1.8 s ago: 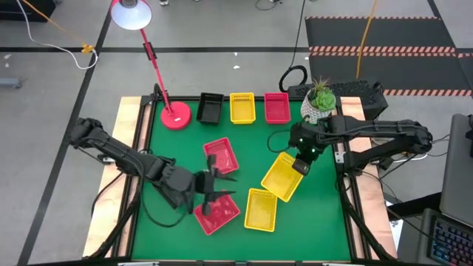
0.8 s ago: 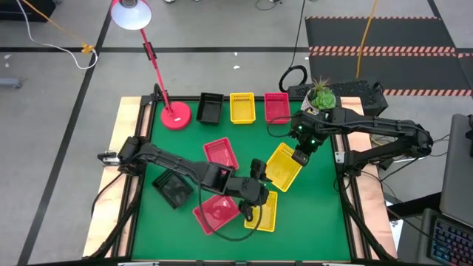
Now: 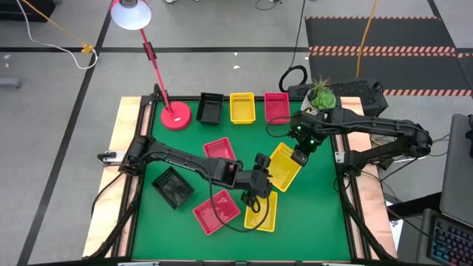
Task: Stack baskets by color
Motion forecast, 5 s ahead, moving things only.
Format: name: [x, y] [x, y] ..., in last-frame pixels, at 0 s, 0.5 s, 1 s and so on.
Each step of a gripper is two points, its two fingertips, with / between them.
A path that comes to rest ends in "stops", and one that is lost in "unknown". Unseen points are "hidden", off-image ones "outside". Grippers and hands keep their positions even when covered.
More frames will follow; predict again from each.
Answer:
yellow plastic basket: [282, 167] [281, 168] [281, 168] [281, 168] [279, 166] [278, 166] [277, 164] [273, 159] [267, 140] [259, 112] [252, 97]
robot's left gripper: [272, 176]/[269, 183] [271, 180]/[270, 182] [272, 176]/[269, 182] [270, 180]/[270, 180] [270, 180]/[269, 181] [270, 181]/[269, 182] [267, 181]/[267, 182] [266, 176]/[265, 177] [261, 157]/[261, 158] [256, 127]/[256, 128] [250, 111]/[250, 111]
robot's right gripper: [294, 157]/[294, 156] [293, 158]/[293, 157] [293, 158]/[293, 157] [293, 157]/[293, 157] [289, 158]/[290, 154] [284, 155]/[289, 146] [289, 150]/[293, 140] [294, 164]/[296, 152] [291, 182]/[291, 168] [289, 187]/[289, 172] [289, 186]/[289, 172]

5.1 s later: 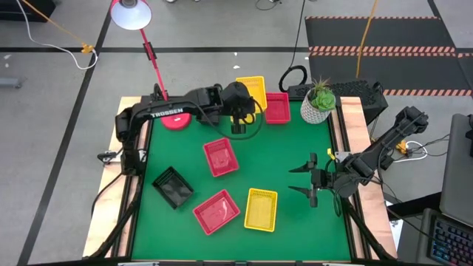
yellow plastic basket: [251, 95] [250, 98] [248, 96] [246, 99] [245, 102] [244, 104] stops
robot's left gripper: [250, 109]/[250, 109] [248, 110]/[248, 110] [247, 109]/[247, 110] [242, 112]/[242, 113] [242, 115]/[242, 115] [242, 114]/[242, 115] [242, 115]/[242, 117] [242, 112]/[242, 118] [242, 110]/[243, 120] [243, 111]/[244, 121] [238, 112]/[239, 123]

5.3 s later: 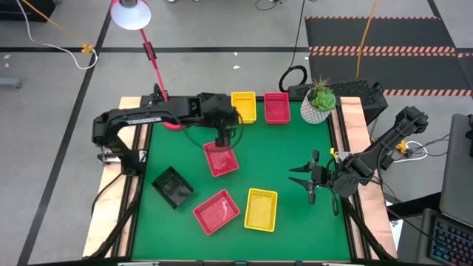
red plastic basket: [217, 212] [217, 212] [217, 212] [217, 212] [217, 212] [217, 212] [216, 212] [216, 210] [215, 208] [214, 205] [210, 198]
robot's left gripper: [235, 116]/[236, 128] [220, 124]/[221, 137] [212, 160]/[211, 171] [205, 188]/[203, 194] [197, 213]/[193, 219] [200, 216]/[196, 221] [202, 218]/[197, 226] [205, 224]/[200, 230] [204, 227]/[203, 227] [205, 228]/[205, 228] [204, 221]/[204, 222]

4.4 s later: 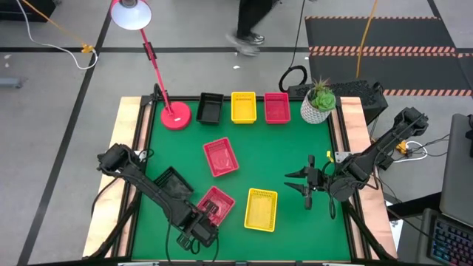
red plastic basket: [214, 207] [211, 199] [207, 190] [201, 176] [194, 163] [217, 160] [240, 163] [254, 173] stops
robot's left gripper: [205, 228]/[204, 228] [204, 224]/[204, 224] [197, 207]/[196, 208] [183, 186]/[183, 187] [188, 182]/[188, 182] [200, 176]/[200, 176] [224, 175]/[223, 175] [238, 184]/[237, 184] stops
robot's right gripper: [285, 182]/[285, 176] [285, 182]/[285, 176] [285, 183]/[285, 176] [284, 183]/[285, 176] [283, 179]/[283, 173] [280, 177]/[280, 170] [276, 181]/[275, 173] [276, 188]/[274, 179] [271, 196]/[268, 183] [272, 193]/[270, 180] [271, 185]/[270, 179]

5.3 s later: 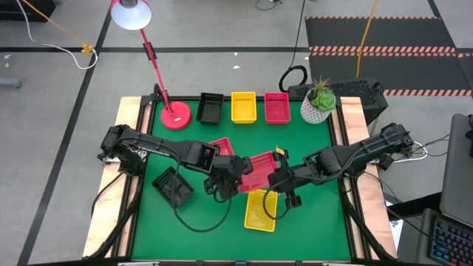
red plastic basket: [256, 172] [260, 169] [262, 166] [263, 155] [265, 134] [268, 112] [272, 101] [275, 90] [278, 90] [280, 95] [279, 98]
robot's left gripper: [241, 183]/[240, 183] [248, 172]/[241, 179] [231, 165]/[227, 176] [206, 157]/[207, 163] [212, 150]/[213, 156] [210, 143]/[212, 149] stops
robot's right gripper: [270, 182]/[270, 181] [272, 181]/[272, 180] [273, 179]/[273, 178] [275, 168]/[275, 168] [269, 147]/[269, 147] [269, 124]/[270, 124] [268, 106]/[268, 106] [269, 95]/[269, 95] [266, 101]/[266, 101] [269, 103]/[269, 103] [270, 106]/[270, 106]

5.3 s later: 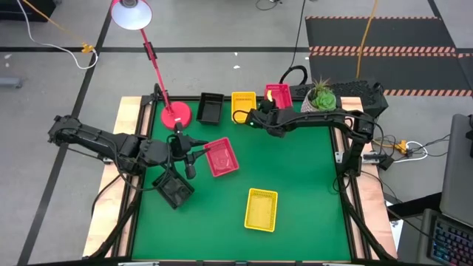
robot's right gripper: [269, 108]/[269, 108] [269, 108]/[270, 108] [270, 110]/[270, 110] [270, 112]/[272, 112] [265, 110]/[270, 109] [267, 116]/[271, 114] [271, 121]/[275, 120] [269, 120]/[271, 120] stops

